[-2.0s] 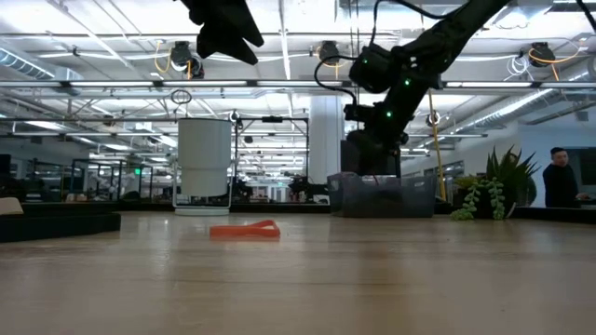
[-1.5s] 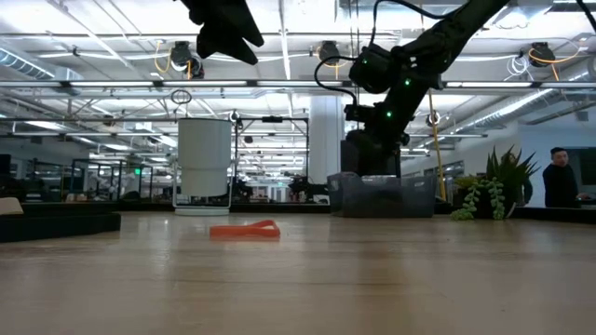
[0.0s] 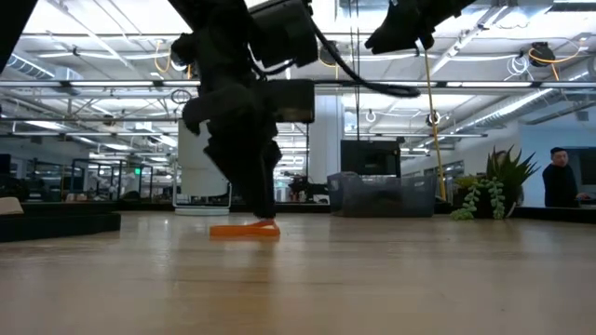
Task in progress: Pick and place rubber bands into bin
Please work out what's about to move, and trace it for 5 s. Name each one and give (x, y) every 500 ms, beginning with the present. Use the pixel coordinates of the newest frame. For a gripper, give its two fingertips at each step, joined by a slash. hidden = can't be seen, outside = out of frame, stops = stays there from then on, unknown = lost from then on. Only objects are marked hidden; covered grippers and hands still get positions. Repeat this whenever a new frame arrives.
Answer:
orange rubber band: (246, 230) (247, 229) (248, 200) (254, 70) (272, 2) (285, 4) (292, 4) (293, 4) (296, 3) (302, 15) (326, 56)
robot's left gripper: (272, 216)/(264, 214) (266, 228)/(263, 228) (264, 206)/(264, 206) (265, 52)/(265, 52) outside outside outside outside outside (300, 7)/outside (266, 26)/(268, 11)
robot's right gripper: (367, 48)/(373, 53) (368, 50)/(374, 55) (374, 61)/(379, 65) (372, 57)/(376, 63) outside/(344, 12) outside outside outside outside outside (318, 31)/(318, 31)

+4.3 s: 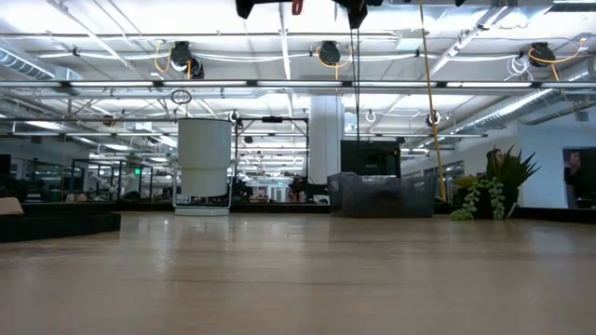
orange rubber band: (297, 6) (309, 29) (351, 98) (389, 158) (393, 183) (392, 189) hidden hidden hidden hidden hidden
robot's left gripper: outside (276, 15)/(278, 0) (266, 28)/(268, 13) (266, 28)/(268, 14) (266, 29)/(268, 14) (266, 29)/(268, 14) (265, 27)/(266, 11) (190, 85)/(177, 73) (137, 160)/(111, 157) (110, 217)/(82, 221) (111, 223)/(86, 227)
robot's right gripper: outside (308, 10)/(308, 10) (347, 84)/(347, 84) (384, 149)/(384, 149) (388, 176)/(388, 176) (388, 178)/(390, 178) (387, 179)/(394, 176) (377, 140)/(384, 140) (376, 108)/(383, 110) stops

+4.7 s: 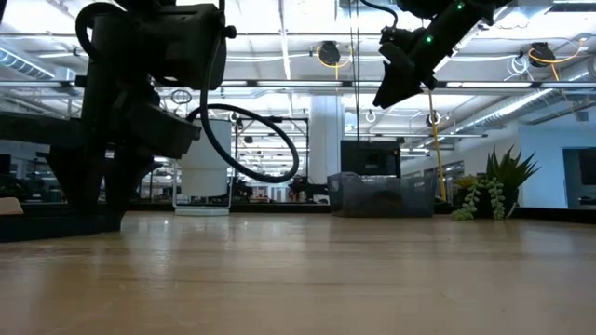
large black rubber band: (58, 226) (60, 226) (63, 215) (158, 131) (284, 37) (308, 23) (308, 22) (308, 21) (311, 19) (314, 18) (325, 33)
wide tan rubber band: (9, 207) (9, 207) (9, 207) hidden (12, 222) stops
robot's left gripper: (111, 222)/(82, 227) (106, 224)/(95, 226) (111, 224)/(111, 224) (206, 112)/(205, 111) outside outside outside outside outside outside outside
robot's right gripper: (375, 105)/(383, 108) (375, 105)/(383, 108) (375, 105)/(382, 108) (375, 105)/(383, 108) (349, 46)/(348, 60) outside outside outside stops

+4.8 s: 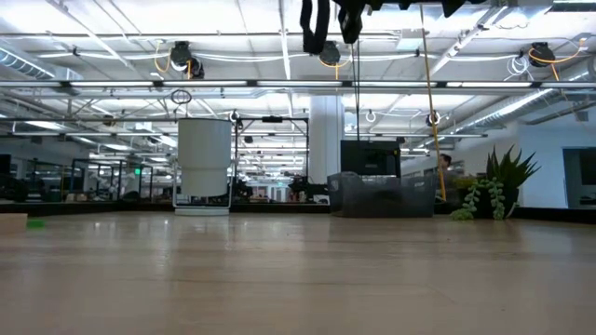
large black rubber band: (315, 20) (337, 48) (359, 75) (375, 153) (379, 184) (381, 189) (380, 186) stops
robot's left gripper: outside (275, 27)/(279, 11) (243, 47)/(245, 25) (244, 48)/(246, 27) (245, 48)/(248, 27) (245, 48)/(248, 27) (245, 47)/(248, 26) (219, 65)/(216, 43) (160, 129)/(131, 102) (97, 166)/(1, 135) (23, 252)/outside
robot's right gripper: outside outside (341, 41)/(341, 41) (358, 130)/(358, 130) (365, 175)/(365, 175) (365, 187)/(367, 187) (361, 187)/(371, 187) (353, 117)/(360, 122) (370, 73)/(378, 78) (374, 79)/(382, 83) (376, 80)/(383, 84)

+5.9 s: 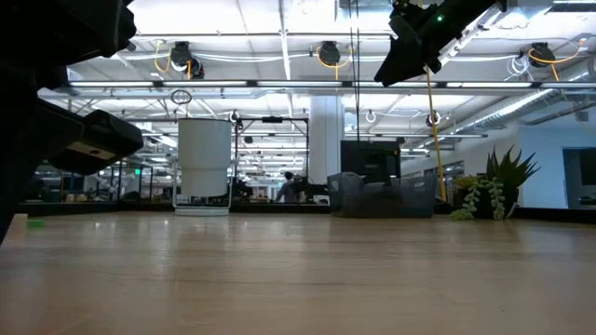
green rubber band: hidden hidden hidden (146, 32) (293, 30) (300, 17) (299, 13) (299, 10) (301, 12) (324, 39) (353, 73)
robot's left gripper: outside outside outside outside (298, 14)/(298, 14) outside outside outside (305, 2)/outside (304, 7)/outside (291, 48)/(297, 26)
robot's right gripper: (377, 81)/(384, 85) (377, 81)/(384, 85) (377, 81)/(384, 85) (376, 81)/(383, 85) (360, 41)/(361, 55) (337, 20)/(335, 37) outside/(304, 19) outside/(298, 8) (299, 4)/(299, 4) (299, 5)/(299, 5) (329, 44)/(329, 44)

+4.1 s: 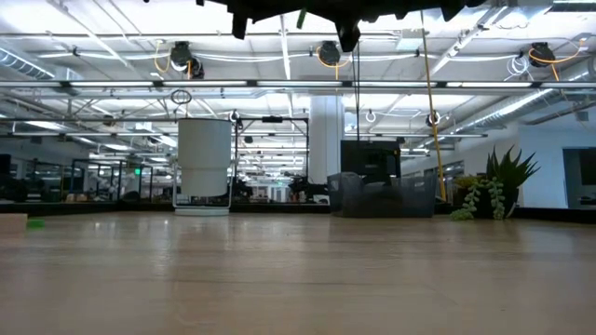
green rubber band: (302, 12) (330, 46) (358, 80) (386, 114) (388, 154) (389, 195) hidden hidden hidden hidden hidden
robot's left gripper: (305, 2)/outside (303, 11)/outside (283, 64)/(290, 43) (279, 72)/(288, 50) (279, 71)/(288, 50) (279, 71)/(288, 49) (280, 70)/(288, 47) (204, 118)/(199, 104) (88, 130)/(52, 120) (48, 185)/outside (23, 223)/outside
robot's right gripper: (299, 4)/(299, 4) (300, 6)/(300, 6) (340, 52)/(340, 52) (377, 111)/(377, 111) (383, 177)/(383, 177) (387, 193)/(390, 193) (380, 176)/(389, 177) (377, 121)/(385, 125) (383, 131)/(391, 135) (360, 98)/(367, 104) (359, 77)/(365, 85)

